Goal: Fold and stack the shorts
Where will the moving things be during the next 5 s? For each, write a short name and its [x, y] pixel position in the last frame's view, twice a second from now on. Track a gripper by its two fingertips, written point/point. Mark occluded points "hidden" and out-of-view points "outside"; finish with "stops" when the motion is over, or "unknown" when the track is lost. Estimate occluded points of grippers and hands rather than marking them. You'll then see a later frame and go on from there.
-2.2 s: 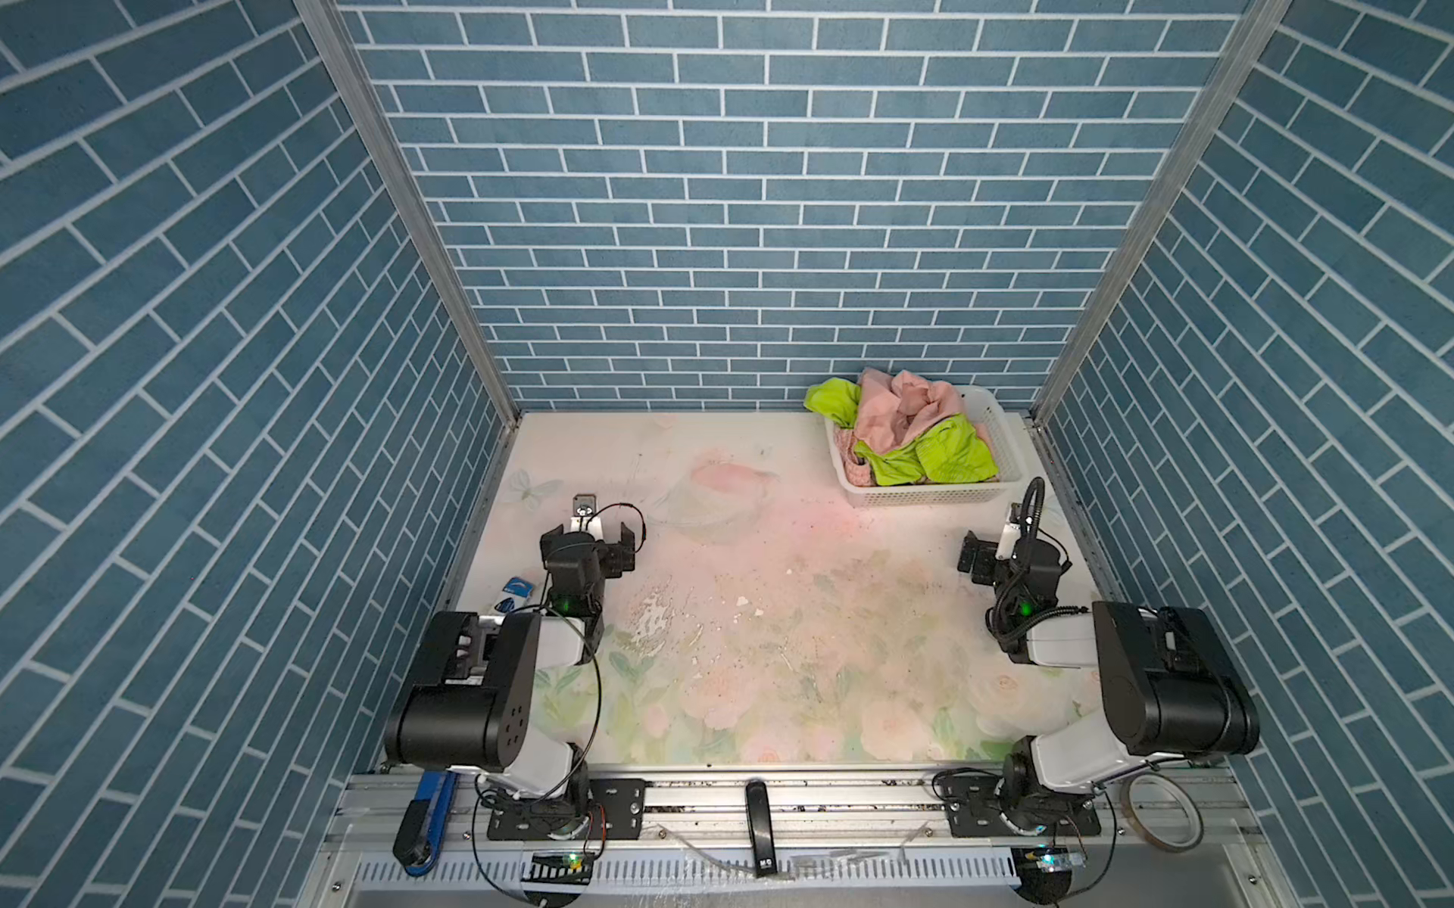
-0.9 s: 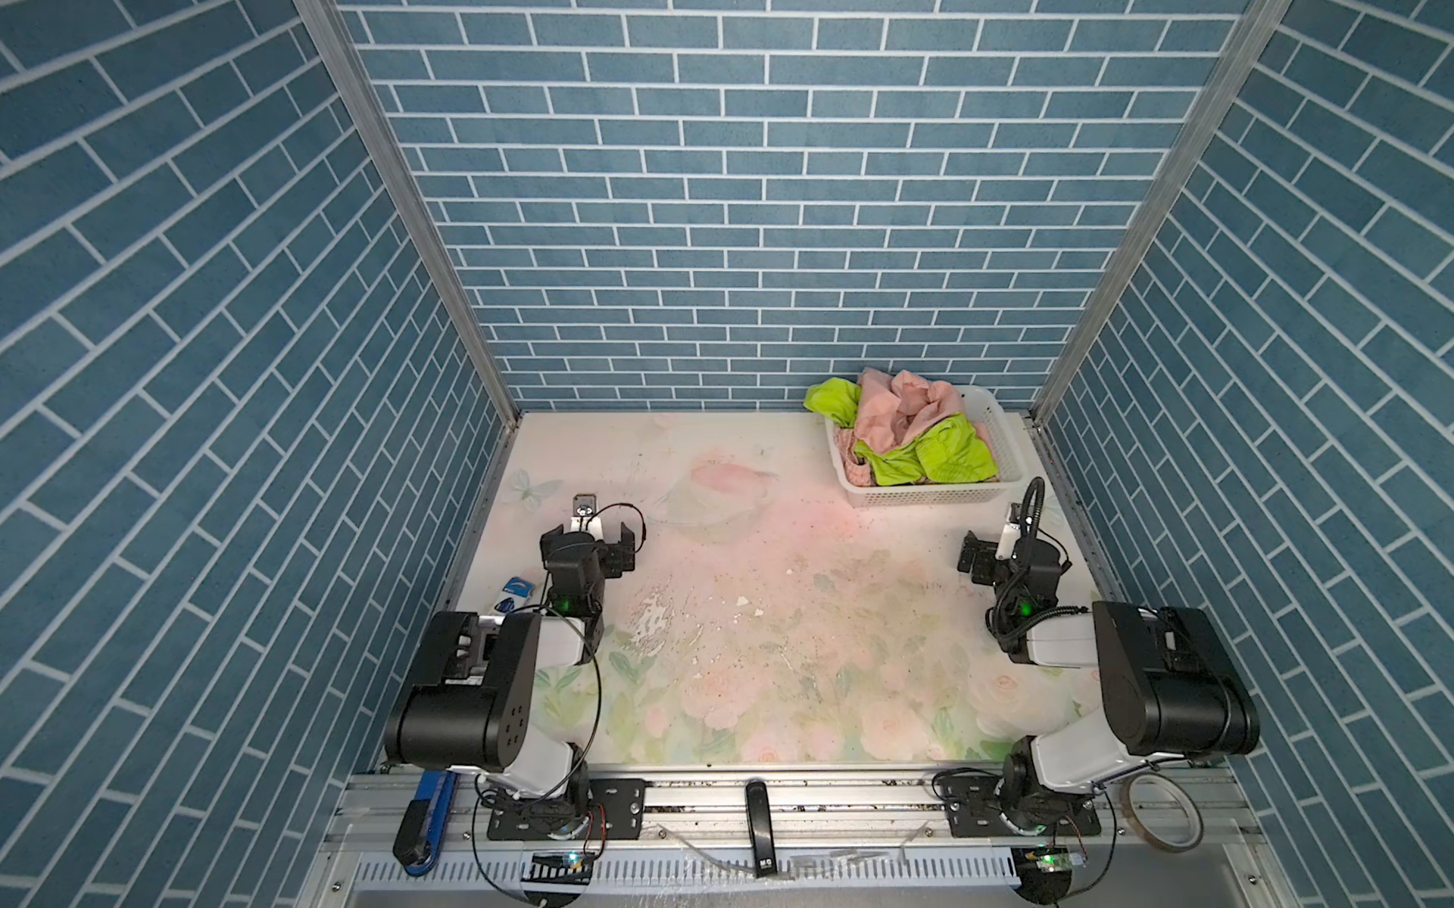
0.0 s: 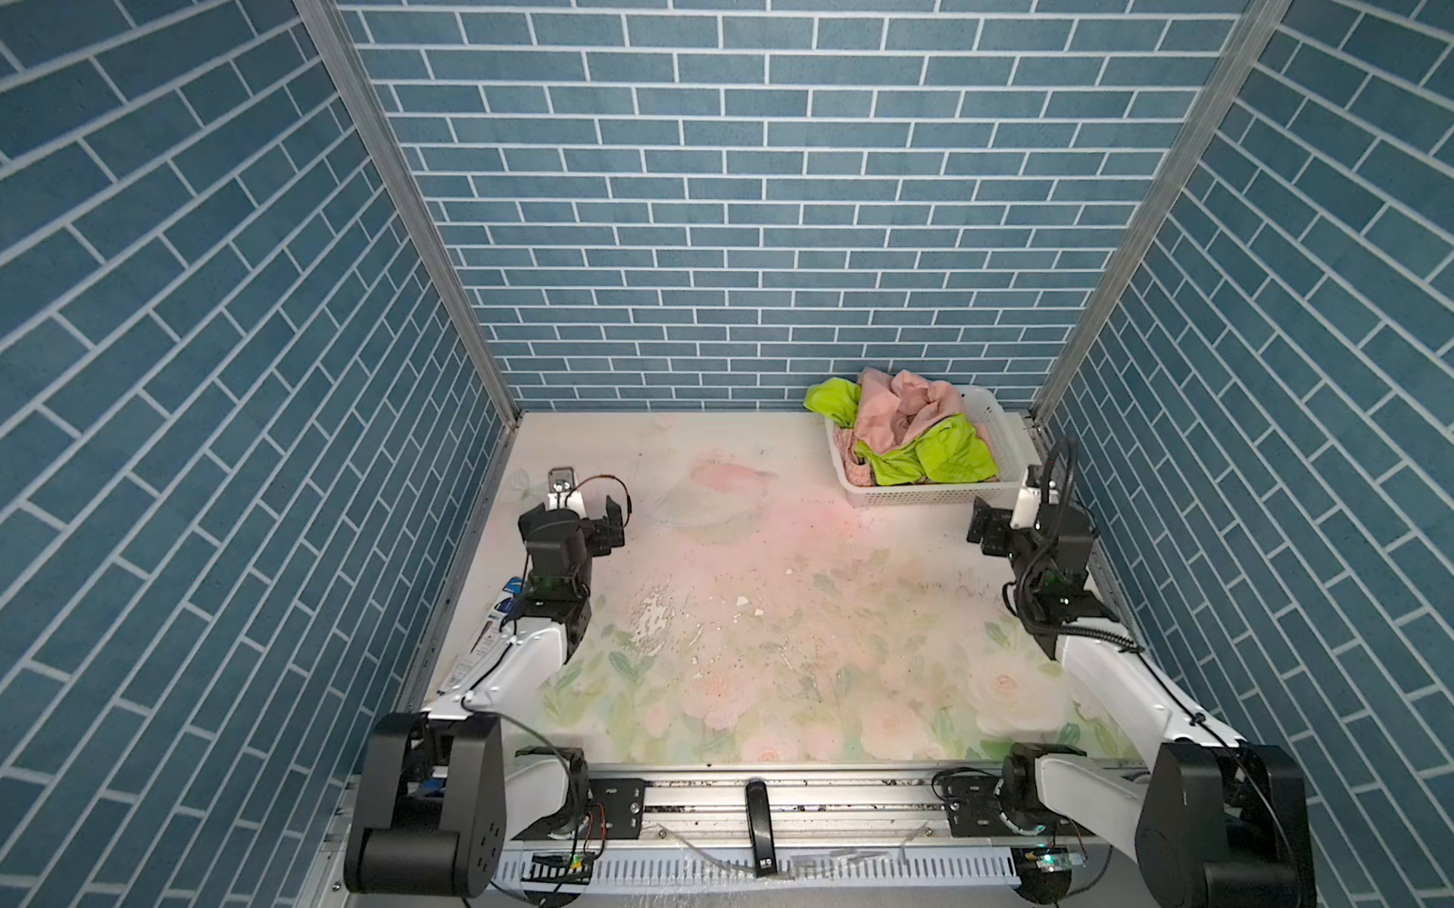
pink shorts: [900, 420] [900, 420] [900, 421] [901, 419] [905, 402] [908, 390] [906, 397] [905, 401] [911, 399] stops
robot's left gripper: [547, 505]/[608, 500] [610, 496]/[669, 493] [626, 520]/[683, 517] [624, 525]/[681, 522] [635, 530]/[690, 528] [658, 532]/[712, 535] [673, 536]/[726, 542] [661, 538]/[716, 544] [656, 535]/[713, 541] stops
robot's right gripper: [976, 501]/[1033, 507] [892, 422]/[941, 412] [850, 415]/[894, 404] [871, 404]/[872, 404] [912, 307]/[913, 307] [931, 301]/[932, 301] [941, 324]/[942, 324] [915, 396]/[947, 390] [901, 390]/[942, 377] [871, 451]/[910, 437] [885, 425]/[886, 425]

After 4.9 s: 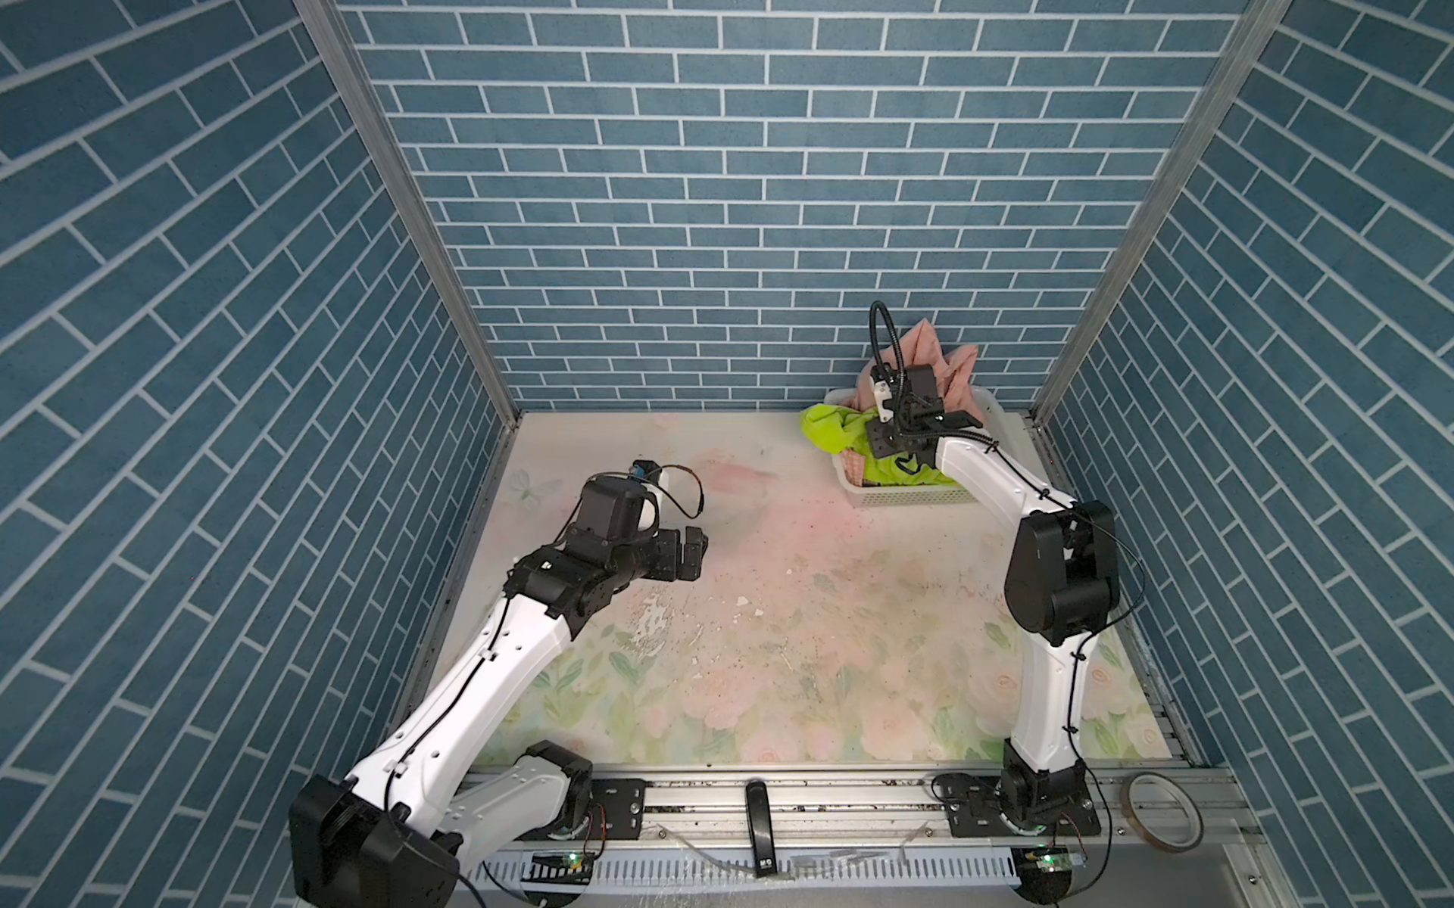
lime green shorts: [900, 447] [895, 424] [843, 404] [823, 447] [803, 490] [788, 525] [783, 545] [776, 548] [751, 555] stops
robot's left gripper: [649, 536]/[707, 542] [653, 531]/[710, 540] [673, 526]/[726, 541] [666, 516]/[720, 536] [641, 537]/[700, 544] [681, 546]/[731, 555] [700, 563]/[746, 573] [722, 571]/[723, 571] [606, 550]/[607, 549] [615, 556]/[616, 556] [622, 558]/[624, 557]
robot's right gripper: [878, 430]/[887, 428] [906, 379]/[907, 379] [895, 331]/[896, 330] [771, 474]/[772, 474] [770, 469]/[795, 454] [804, 486]/[830, 473] [789, 501]/[813, 486] [796, 516]/[820, 500] [833, 473]/[864, 459] [816, 446]/[846, 434] [844, 437]/[874, 427]

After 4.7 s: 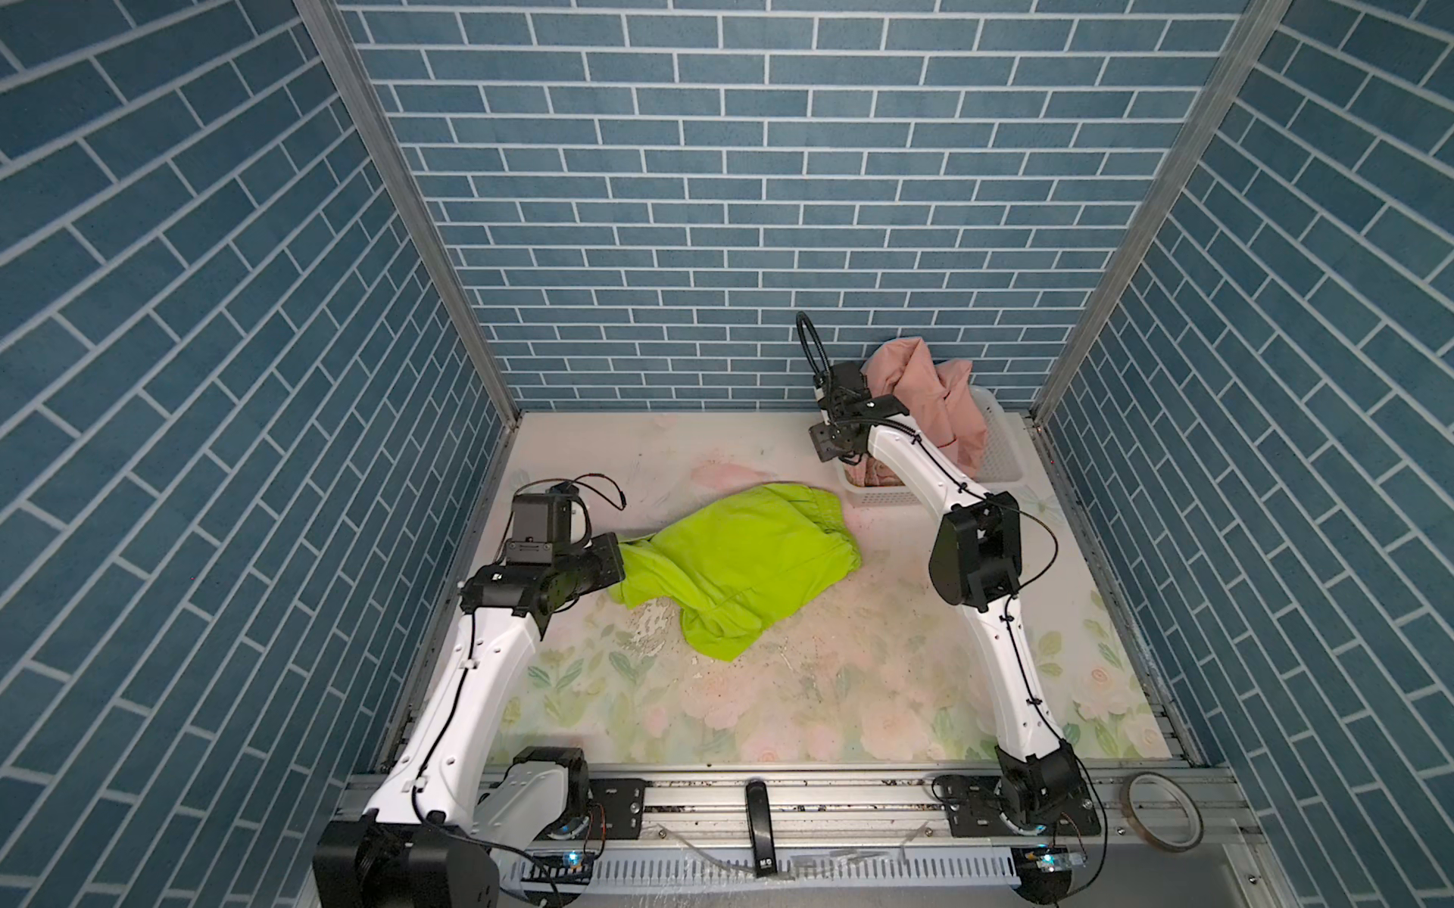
lime green shorts: [745, 563] [745, 563] [741, 562] [734, 561] [735, 564] [739, 573] [744, 579] [750, 584] [749, 586] [725, 566] [722, 513]
white plastic basket: [922, 449] [945, 444] [959, 440] stops
robot's left gripper: [617, 558]/[618, 557] [624, 557]/[625, 557] [634, 517]/[635, 517] [628, 506]/[630, 506] [621, 507]/[623, 506] [605, 471]/[607, 471] [626, 486]/[661, 483] [642, 528]/[700, 530] [646, 562]/[702, 562] [642, 540]/[700, 542] [651, 534]/[707, 549]
robot's right gripper: [822, 443]/[851, 431] [857, 434]/[888, 426] [809, 491]/[841, 469] [754, 637]/[776, 604] [752, 565]/[752, 565] [807, 494]/[808, 493] [786, 495]/[798, 492] [852, 536]/[877, 531] [838, 639]/[866, 631] [784, 583]/[785, 582] [762, 436]/[764, 436]

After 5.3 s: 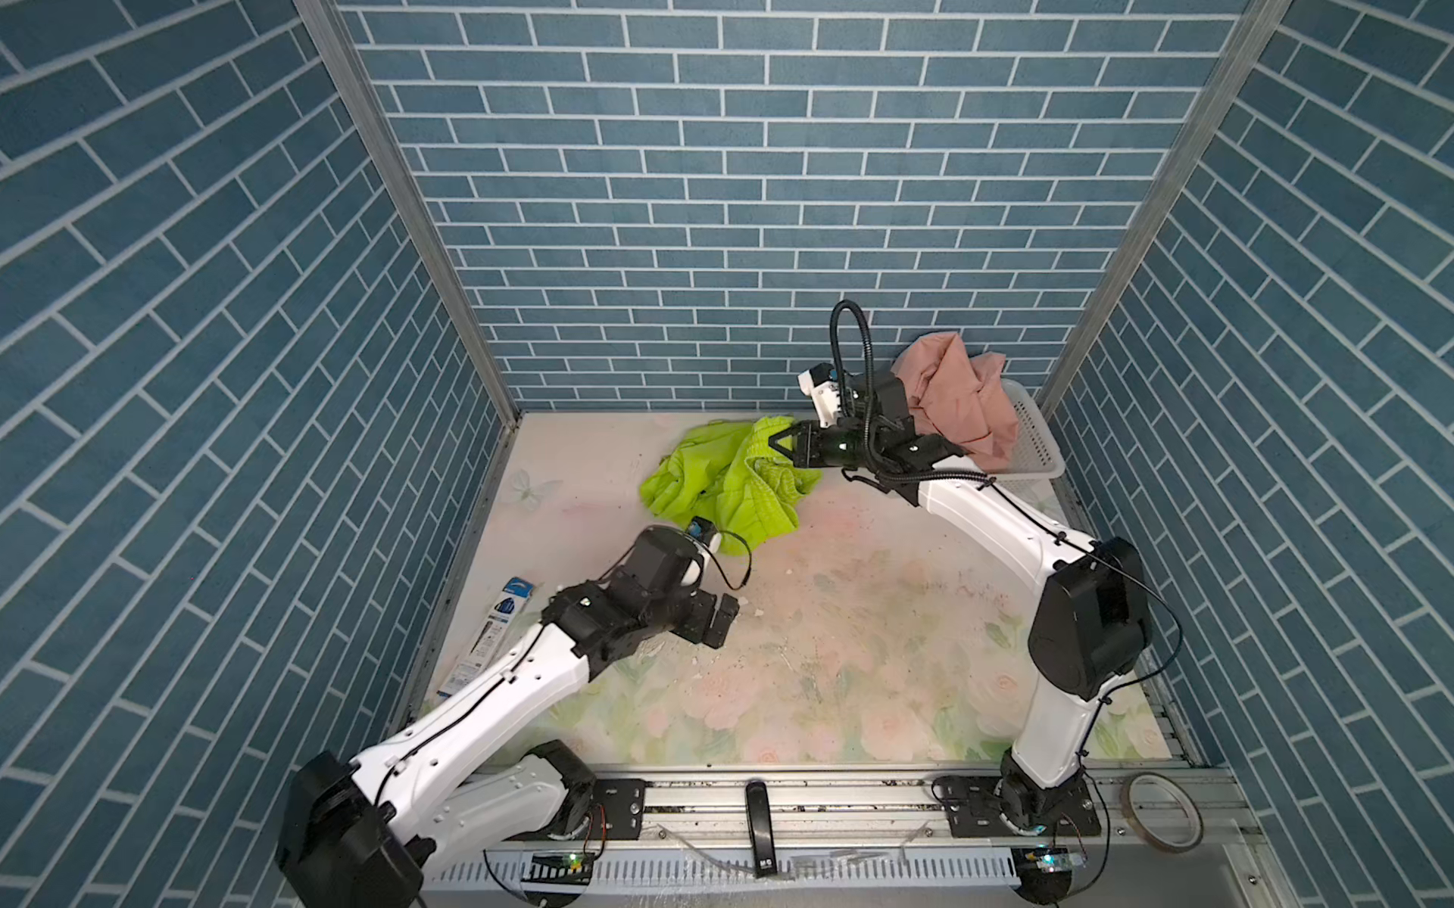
lime green shorts: [729, 479] [727, 481] [727, 481] [727, 479] [761, 492] [759, 497] [752, 493] [763, 502] [782, 518] stops
robot's left gripper: [683, 584]/[737, 609] [709, 567]/[760, 594] [726, 542]/[777, 561] [729, 522]/[730, 523] [703, 474]/[704, 475] [727, 571]/[775, 603] [737, 570]/[787, 591] [749, 556]/[751, 556] [742, 569]/[791, 598] [765, 593]/[811, 620] [769, 591]/[771, 592]
robot's right gripper: [769, 441]/[770, 441] [762, 450]/[763, 450] [762, 451]/[763, 452] [768, 455]/[769, 455] [822, 475]/[823, 475] [818, 506]/[820, 506] [802, 477]/[803, 477] [811, 489]/[812, 489] [850, 530]/[851, 530] [843, 537]/[845, 537] [870, 556]/[873, 556]

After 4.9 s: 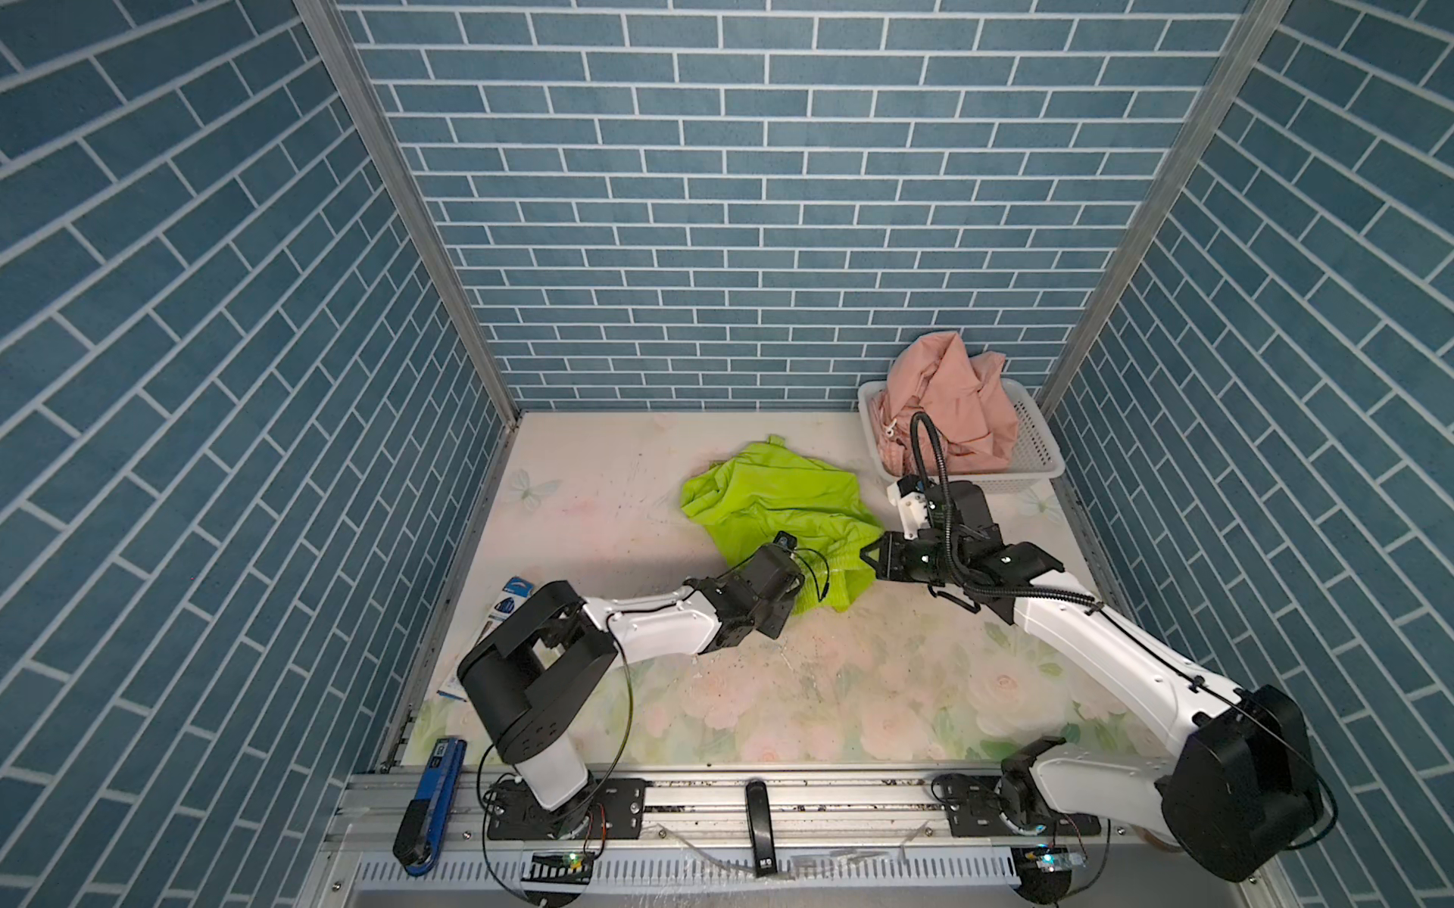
lime green shorts: [786, 520] [786, 534] [783, 540] [777, 538] [766, 538] [772, 493] [748, 563] [745, 572] [743, 579] [744, 576] [750, 569]
robot's left gripper: [769, 595]/[771, 596] [750, 550]/[752, 551] [746, 548]/[748, 549] [731, 537]/[733, 538] [689, 528]/[691, 529] [640, 444]/[642, 445] [614, 505]/[617, 506] [632, 540]/[634, 541] [629, 539]/[632, 539] [631, 534]/[633, 534] [599, 513]/[658, 510]
robot's right gripper: [863, 553]/[865, 554] [890, 595]/[916, 591] [809, 667]/[837, 645] [802, 632]/[823, 618] [824, 600]/[825, 599] [875, 483]/[877, 483] [842, 522]/[843, 522] [803, 537]/[819, 528] [805, 615]/[825, 587] [771, 560]/[779, 546] [822, 497]/[823, 496]

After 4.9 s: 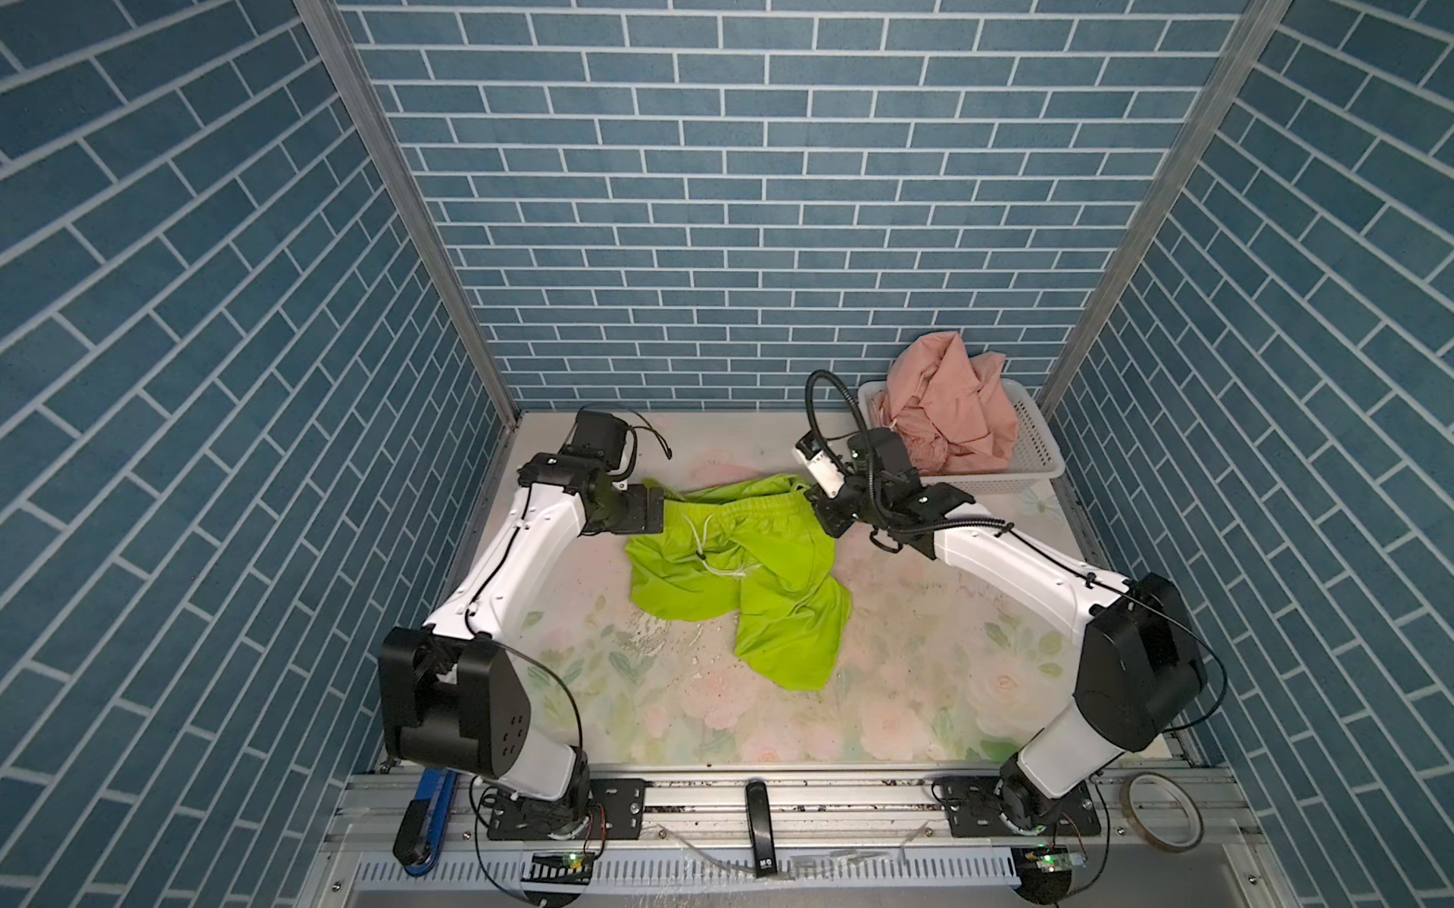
lime green shorts: [748, 570] [754, 568] [754, 569] [757, 573] [776, 597] [768, 597] [768, 597] [766, 593] [759, 573] [753, 524] [743, 520]
robot's left gripper: [597, 522]/[656, 519] [631, 508]/[678, 513] [646, 488]/[686, 491] [675, 531]/[690, 530] [647, 587]/[688, 581] [639, 509]/[689, 512] [646, 511]/[688, 511] [671, 516]/[682, 516] [666, 478]/[669, 478] [653, 412]/[658, 413] [623, 410]/[628, 413]
robot's right gripper: [805, 496]/[806, 495] [816, 495]/[817, 495] [819, 524]/[819, 524] [816, 519]/[817, 519] [820, 517]/[821, 516] [816, 515]/[817, 515] [812, 516]/[813, 516] [811, 511]/[812, 511] [819, 502]/[820, 502] [865, 420]/[867, 419] [901, 408]/[902, 406]

